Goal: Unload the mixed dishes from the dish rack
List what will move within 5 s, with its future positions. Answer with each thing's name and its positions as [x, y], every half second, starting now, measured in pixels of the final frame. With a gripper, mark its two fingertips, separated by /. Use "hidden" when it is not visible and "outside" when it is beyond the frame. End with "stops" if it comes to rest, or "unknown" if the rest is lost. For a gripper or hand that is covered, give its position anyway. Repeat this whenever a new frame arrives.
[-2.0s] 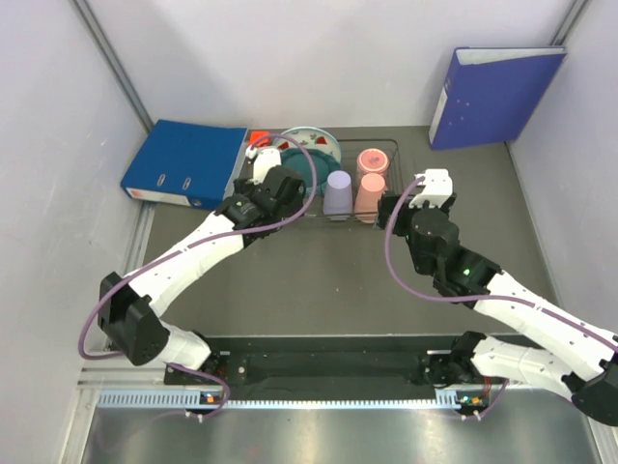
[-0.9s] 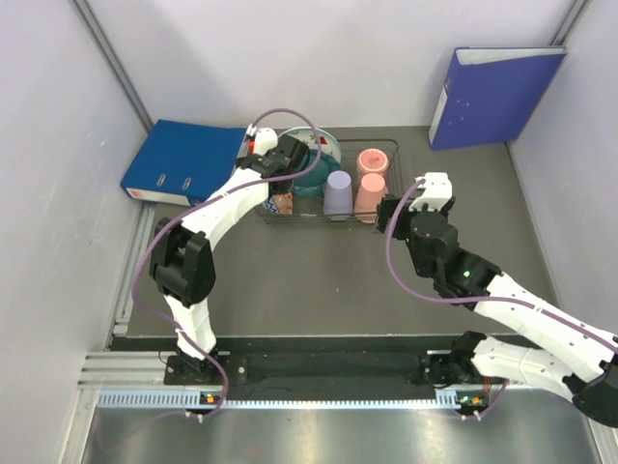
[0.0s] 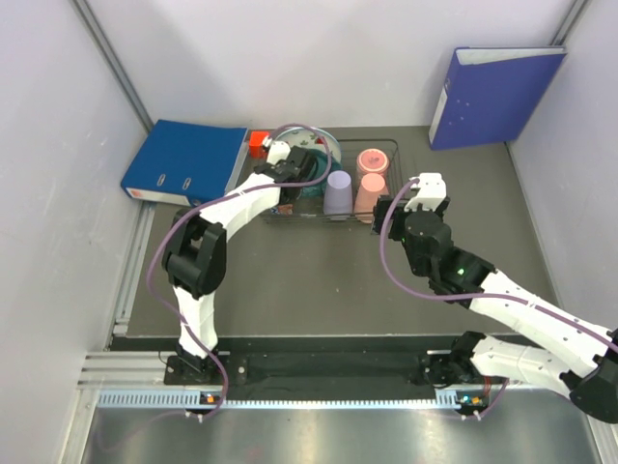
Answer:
red patterned bowl: [280, 201] [280, 201] [281, 200] hidden hidden [323, 181] [330, 188] [332, 198] [333, 195] [348, 196] [440, 155]
robot's left gripper: [256, 199]/[271, 198] [260, 200]/[265, 199] [259, 199]/[263, 199] [265, 188]/[269, 188] [273, 181]/[274, 181] [296, 177]/[296, 177] [313, 187]/[314, 187] [315, 197]/[315, 197] [314, 193]/[315, 193] [294, 190]/[329, 188] [267, 181]/[303, 171]
robot's right gripper: [377, 206]/[415, 206] [376, 206]/[414, 206] [376, 208]/[414, 208] [376, 208]/[414, 208] [378, 207]/[415, 208] [371, 175]/[410, 175] [342, 182]/[380, 178] [343, 182]/[364, 180] [352, 191]/[355, 190] [369, 191]/[370, 191] [464, 163]/[465, 163]

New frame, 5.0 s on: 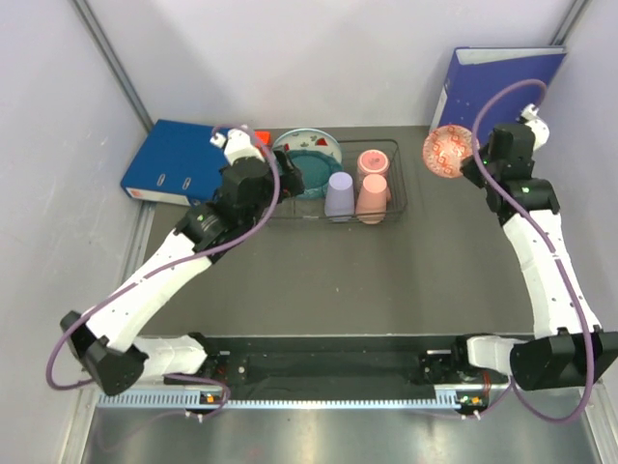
red patterned bowl: [449, 151] [464, 153] [473, 161] [473, 180] stops
robot's left gripper: [264, 183]/[299, 172] [249, 209]/[283, 197] [256, 222]/[290, 212] [263, 231]/[297, 222] [267, 231]/[300, 223] [266, 231]/[299, 223] [267, 210]/[302, 203] [276, 209]/[310, 203] [271, 218]/[305, 213] stops
robot's right gripper: [466, 163]/[467, 163] [478, 173]/[479, 173] [486, 179]/[487, 180] [484, 197]/[484, 198] [478, 191]/[484, 200] [479, 168]/[486, 183] [415, 133]/[432, 145] [375, 183]/[400, 184] [366, 191]/[394, 190] [362, 190]/[386, 189] [366, 178]/[389, 178]

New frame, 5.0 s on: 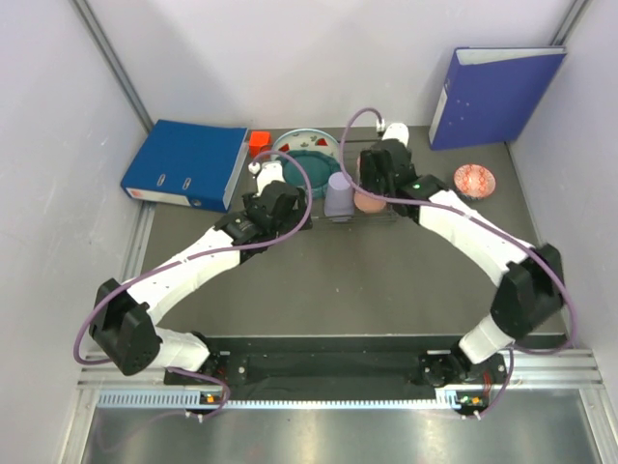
pink plastic cup: [371, 188] [385, 165] [353, 190] [344, 186] [335, 192] [280, 171] [204, 242] [192, 240] [186, 227] [186, 222] [188, 221]
robot's left gripper: [269, 219]/[303, 214] [270, 204]/[297, 193] [313, 194]/[318, 191] [318, 193]/[320, 192] [321, 198]/[321, 198] [277, 173]/[277, 173] [214, 237]/[215, 237] [203, 229]/[204, 229] [198, 217]/[198, 216] [186, 210]/[207, 194] [207, 190]/[232, 171]
robot's right gripper: [366, 178]/[389, 178] [391, 159]/[411, 162] [369, 180]/[375, 182] [360, 179]/[365, 181] [352, 183]/[356, 185] [387, 174]/[412, 180] [393, 195]/[422, 201] [390, 203]/[419, 209] [386, 206]/[415, 212] [384, 208]/[412, 214] [349, 200]/[383, 198]

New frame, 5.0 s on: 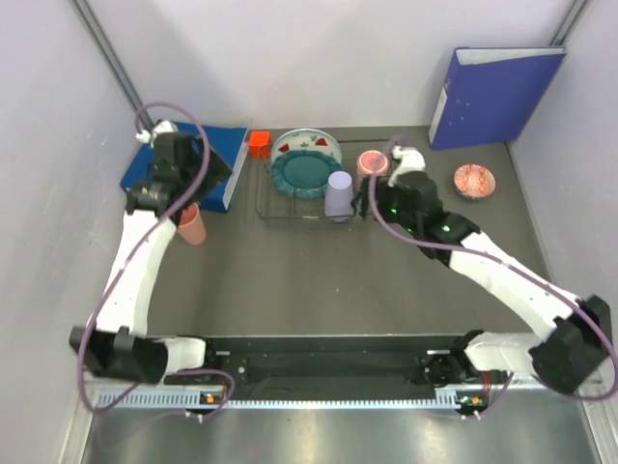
lavender plastic cup: [339, 195] [339, 195] [339, 195] [339, 196] [348, 190] [372, 176] [361, 208] [348, 204] [333, 208] [307, 196] [221, 227]
robot's left gripper: [202, 188]/[227, 169] [227, 225]/[257, 210] [229, 222]/[258, 208] [231, 224]/[260, 210] [231, 226]/[260, 212] [248, 217]/[274, 204] [291, 204]/[297, 196] [312, 209]/[314, 205] [327, 215]/[327, 215] [311, 192]/[312, 191] [240, 228]/[243, 228]
robot's right gripper: [354, 202]/[387, 201] [325, 191]/[359, 184] [320, 188]/[352, 181] [331, 192]/[353, 188] [335, 195]/[356, 190] [382, 176]/[405, 176] [372, 206]/[379, 205] [361, 203]/[365, 201] [348, 207]/[351, 206] [353, 194]/[370, 194] [380, 201]/[408, 205]

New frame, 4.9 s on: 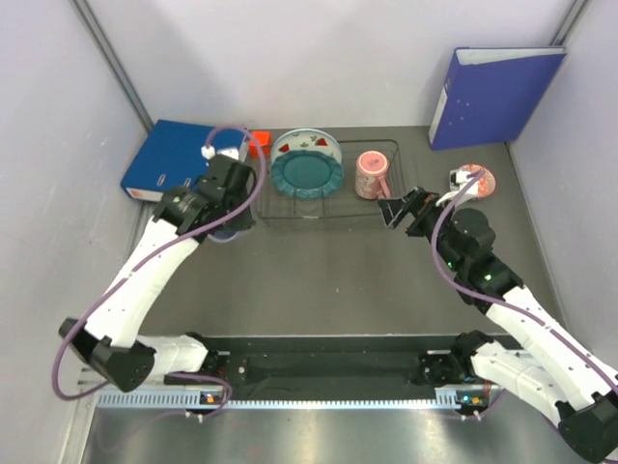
lavender plastic cup: [223, 223] [201, 260] [187, 269] [180, 264] [180, 261] stops
robot's left gripper: [243, 222]/[246, 221] [214, 263]/[217, 262] [198, 264]/[200, 263] [191, 255]/[193, 254] [191, 252]/[193, 250] [186, 250]/[193, 245] [175, 248]/[193, 234] [194, 210]/[218, 194] [267, 224]/[292, 219] [272, 223]/[296, 219] [275, 225]/[300, 222]
robot's right gripper: [380, 199]/[408, 203] [378, 215]/[407, 217] [376, 214]/[405, 216] [371, 218]/[399, 219] [368, 221]/[396, 222] [367, 221]/[396, 222] [365, 222]/[394, 224] [368, 207]/[398, 209] [369, 180]/[404, 176] [378, 183]/[406, 172] [373, 194]/[390, 186]

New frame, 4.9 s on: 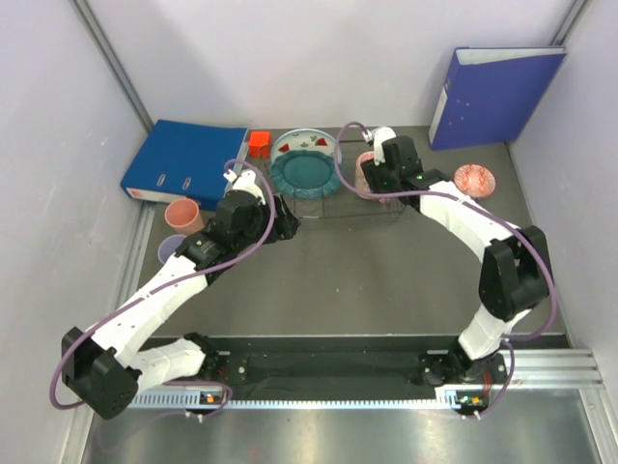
pink patterned mug: [373, 174] [372, 176] [371, 176] [372, 177] [377, 180] [381, 182] [381, 183] [377, 185] [374, 187] [376, 190] [382, 190]
robot's left gripper: [274, 226]/[299, 222] [276, 228]/[301, 224] [277, 230]/[301, 227] [278, 231]/[302, 228] [279, 232]/[303, 229] [279, 233]/[303, 230] [279, 236]/[303, 233] stops
robot's right gripper: [374, 188]/[392, 180] [375, 201]/[391, 193] [375, 196]/[388, 191] [380, 204]/[384, 202] [384, 205]/[388, 204] [389, 199]/[393, 197] [388, 198]/[392, 197] [382, 208]/[387, 207] [379, 211]/[385, 209] [378, 211]/[382, 210] [390, 213]/[393, 212]

